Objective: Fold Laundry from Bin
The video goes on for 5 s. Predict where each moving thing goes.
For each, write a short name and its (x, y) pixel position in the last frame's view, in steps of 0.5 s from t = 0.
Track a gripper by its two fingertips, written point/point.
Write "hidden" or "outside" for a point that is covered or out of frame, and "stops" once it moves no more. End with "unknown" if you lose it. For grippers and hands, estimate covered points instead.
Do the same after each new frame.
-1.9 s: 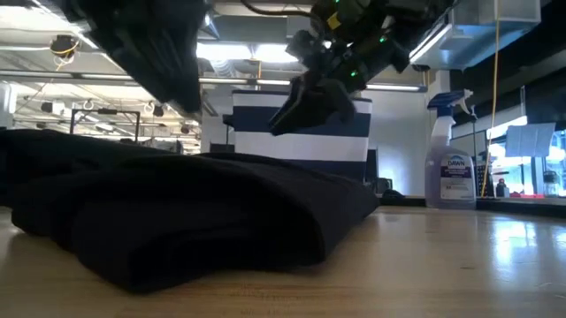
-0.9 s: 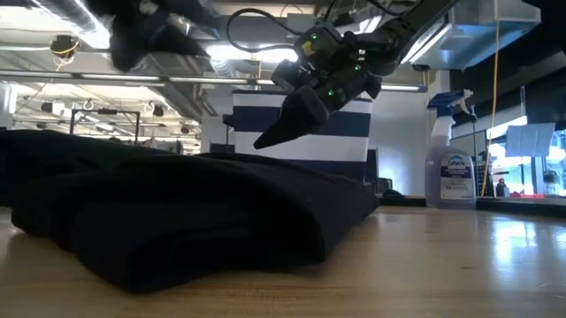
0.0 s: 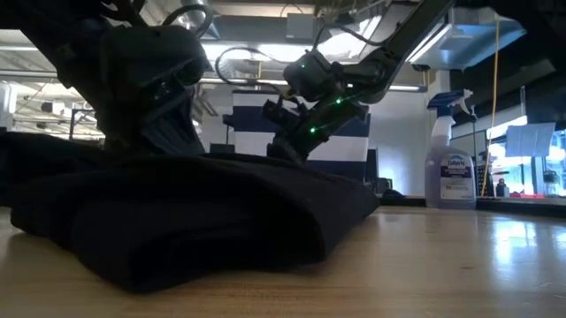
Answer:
folded black garment: (181, 210) (181, 210) (181, 210) (206, 210) (327, 210) (424, 210) (429, 210) (453, 208) (487, 208) (501, 208) (515, 206)
robot's left gripper: (200, 186)/(211, 181) (200, 117)/(209, 113) (172, 139)/(175, 139) (165, 141)/(165, 141) (168, 140)/(168, 140) (170, 139)/(170, 139) (182, 129)/(182, 129) (184, 126)/(184, 126) (185, 126)/(185, 126) stops
robot's right gripper: (252, 180)/(257, 173) (275, 143)/(276, 136) (296, 145)/(290, 145) (294, 177)/(294, 177) (373, 239)/(373, 239) (450, 184)/(449, 184) (355, 158)/(355, 158) (441, 237)/(441, 237) (546, 205)/(546, 205) (404, 184)/(404, 184) (462, 228)/(462, 228)

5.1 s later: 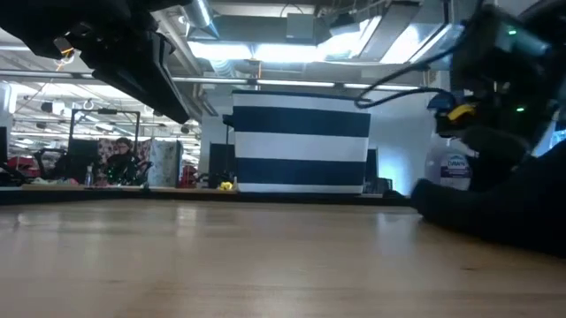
robot's left gripper: (185, 121)/(185, 121) (188, 119)/(188, 119) (189, 112)/(189, 112) (192, 107)/(192, 107) (197, 97)/(197, 97) (223, 7)/(223, 7) (279, 45)/(279, 45) (252, 69)/(252, 69) (253, 65)/(254, 65) (263, 92)/(265, 95) (258, 96)/(260, 100)
robot's right gripper: (478, 226)/(478, 226) (457, 130)/(457, 130) outside outside outside (405, 33)/(405, 33) (323, 59)/(323, 59) (336, 68)/(336, 68) (323, 85)/(324, 86) (325, 88)/(328, 85) (329, 111)/(331, 108)

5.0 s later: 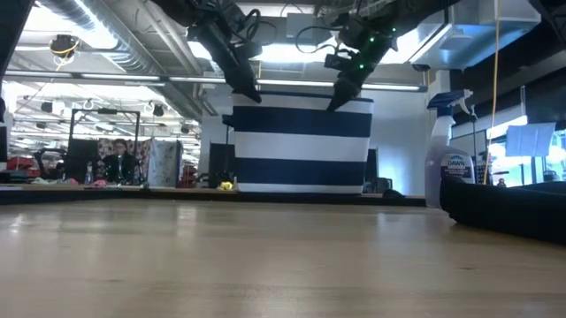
navy and white striped bin: (302, 145) (300, 147) (299, 146) (298, 146) (298, 145) (300, 143) (299, 143) (295, 142) (292, 141) stops
robot's left gripper: (258, 96)/(260, 100) (249, 107)/(249, 107) (242, 113)/(242, 113) (241, 97)/(241, 97) (246, 86)/(246, 86) (254, 91)/(254, 94) (257, 103)/(257, 108) (246, 104)/(245, 104) (240, 105)/(240, 105) (242, 100)/(240, 101) (247, 29)/(246, 31)
robot's right gripper: (329, 111)/(331, 108) (325, 111)/(325, 111) (325, 114)/(325, 114) (319, 109)/(319, 108) (319, 102)/(319, 101) (316, 92)/(316, 92) (316, 92)/(316, 92) (314, 87)/(314, 87) (315, 84)/(315, 84) (314, 85)/(313, 86) (303, 39)/(305, 42)

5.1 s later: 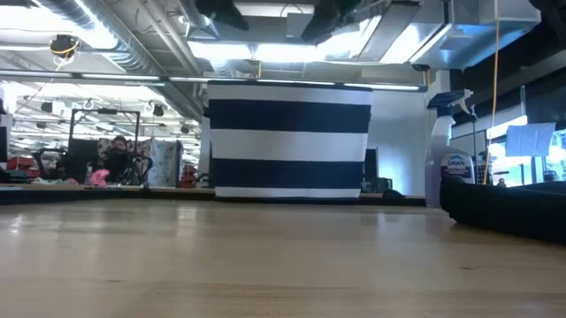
dark green garment: hidden hidden hidden hidden (294, 102) (285, 67) (288, 52) (284, 70) (243, 133) (274, 155) (275, 157)
robot's left gripper: (248, 26)/(248, 28) (254, 83)/(257, 84) (260, 117)/(263, 119) (261, 114)/(265, 117) (254, 42)/(258, 44) outside outside outside (218, 18)/(212, 14) (223, 57)/(219, 56) (223, 65)/(222, 70)
robot's right gripper: (304, 39)/(307, 41) (308, 92)/(314, 92) (302, 126)/(308, 125) (302, 116)/(302, 116) (297, 35)/(297, 35) outside outside outside (298, 41)/(298, 41) (362, 96)/(359, 99) outside

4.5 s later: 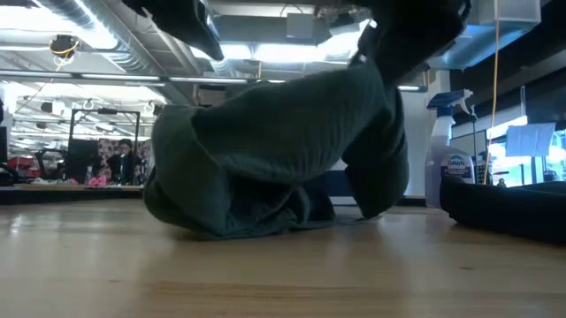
navy and white striped bin: (288, 144) (288, 144) (288, 144) (289, 144) (294, 144) (294, 144) (291, 143) (281, 142) (272, 143) stops
dark green garment: (274, 155) (275, 157) (276, 160) (276, 161) (279, 161) (281, 160) (282, 158) (281, 153) (284, 150) (285, 150) (285, 163)
robot's left gripper: (223, 57)/(219, 56) (223, 65)/(222, 70) (217, 81)/(216, 85) (221, 99)/(219, 103) (227, 106)/(227, 106) (229, 103)/(229, 103) (228, 103)/(228, 103) (229, 100)/(229, 100) (216, 102)/(216, 102) (217, 87)/(218, 91) (220, 59)/(224, 63)
robot's right gripper: (362, 96)/(359, 99) outside outside (300, 44)/(303, 42) (300, 77)/(305, 75) (299, 92)/(301, 90) (292, 82)/(293, 82) (291, 79)/(291, 79) (295, 73)/(295, 74) stops

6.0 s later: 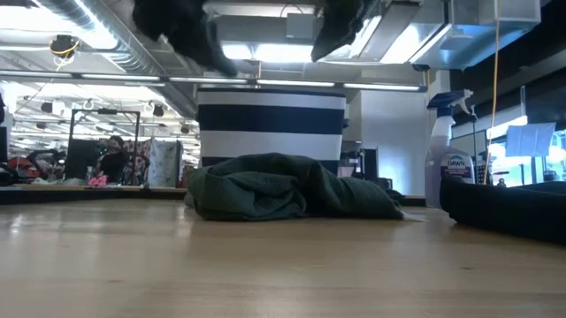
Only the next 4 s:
dark green garment: (285, 189) (285, 189) (285, 189) (285, 189) (285, 189) (285, 190) (282, 185) (268, 170) (252, 157)
robot's left gripper: (237, 77)/(233, 77) (213, 117)/(208, 117) (206, 123)/(198, 119) (208, 128)/(201, 124) (208, 128)/(200, 125) (207, 129)/(199, 126) (202, 134)/(194, 132) (241, 58)/(235, 56) (252, 59)/(253, 46)
robot's right gripper: (311, 56)/(312, 59) (319, 116)/(320, 119) (357, 179)/(360, 179) (355, 181)/(357, 183) (369, 190)/(371, 192) (348, 181)/(356, 190) (328, 179)/(328, 180) (271, 92)/(271, 93) (262, 40)/(262, 41)

